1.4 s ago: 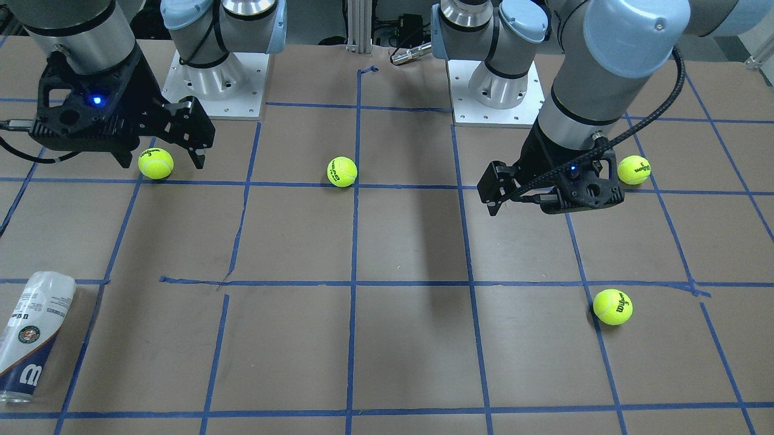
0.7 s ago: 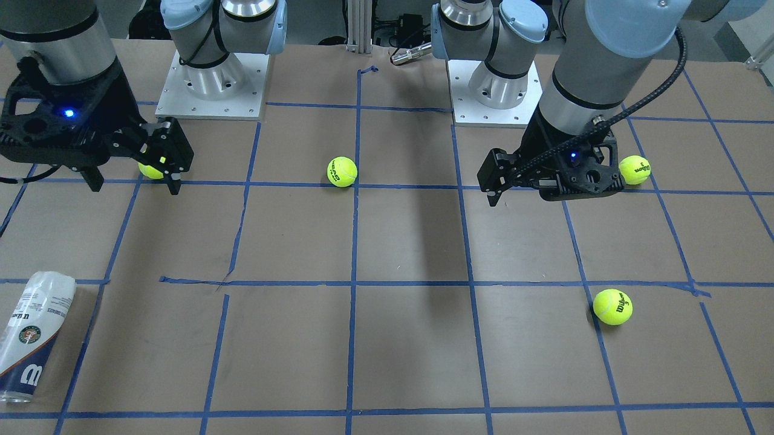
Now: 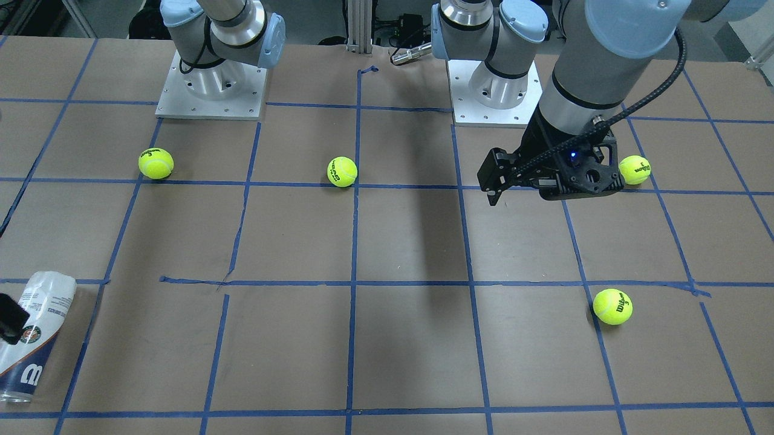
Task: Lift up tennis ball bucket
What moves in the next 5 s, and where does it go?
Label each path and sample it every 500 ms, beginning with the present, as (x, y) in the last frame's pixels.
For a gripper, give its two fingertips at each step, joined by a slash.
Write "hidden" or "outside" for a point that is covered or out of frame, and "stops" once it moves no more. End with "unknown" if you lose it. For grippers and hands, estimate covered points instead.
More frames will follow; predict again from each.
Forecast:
clear tennis ball can with white and blue label: (34, 336) (34, 336) (34, 336) (34, 336) (34, 336) (31, 335) (40, 328) (111, 297) (185, 294) (259, 291) (334, 288)
robot's left gripper: (548, 196)/(493, 201) (549, 196)/(493, 202) (549, 197)/(494, 202) (549, 197)/(494, 203) (548, 199)/(493, 205) (548, 199)/(494, 205) (549, 195)/(494, 200) (560, 195)/(505, 203) (562, 198)/(510, 207) (570, 198)/(519, 207) (577, 202)/(528, 212)
robot's right gripper: (17, 338)/outside (2, 407)/outside (28, 404)/outside (39, 396)/outside (46, 390)/outside (36, 393)/outside (40, 377)/outside (157, 339)/(109, 365) (283, 323)/(252, 359) (349, 297)/(332, 332) (392, 280)/(392, 313)

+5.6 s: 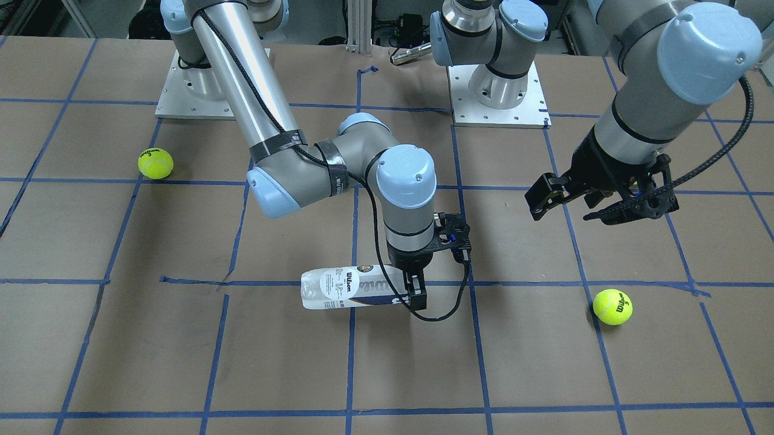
clear tennis ball can with white and blue label: (359, 286) (381, 282) (383, 282) (383, 282) (383, 282) (383, 282) (394, 282) (419, 284) (443, 286) (459, 297) (472, 312)
robot's left gripper: (586, 204)/(537, 216) (592, 206)/(543, 217) (592, 208)/(544, 219) (572, 231)/(526, 237) (503, 268)/(466, 268) (462, 281)/(429, 282) (437, 277)/(404, 279) (420, 281)/(407, 283) (448, 295)/(445, 296) (503, 297)/(500, 298) (469, 310)/(465, 311)
robot's right gripper: (415, 268)/(421, 299) (428, 258)/(433, 294) (414, 268)/(416, 309) (345, 264)/(327, 313) (261, 180)/(211, 221) (227, 119)/(158, 141) (197, 102)/(122, 108) (177, 133)/(103, 132) (162, 170)/(89, 168) stops

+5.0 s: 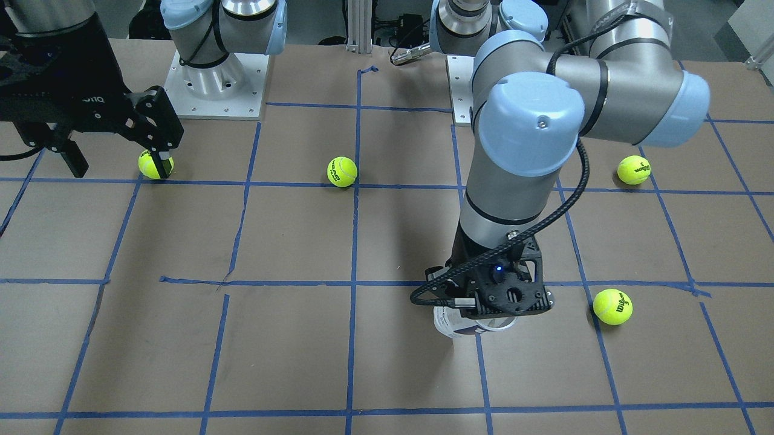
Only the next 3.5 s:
clear tennis ball can with white and blue label: (472, 312) (451, 316) stops
robot's left gripper: (469, 310)/(465, 311) (435, 327)/(432, 327) (425, 318)/(408, 318) (432, 302)/(385, 301) (445, 253)/(381, 249) (507, 209)/(441, 212) (557, 180)/(499, 188) (562, 170)/(506, 177)
robot's right gripper: (165, 174)/(89, 174) (176, 179)/(101, 180) (183, 186)/(110, 188) (187, 183)/(115, 187) (192, 180)/(122, 184) (190, 180)/(120, 183) stops

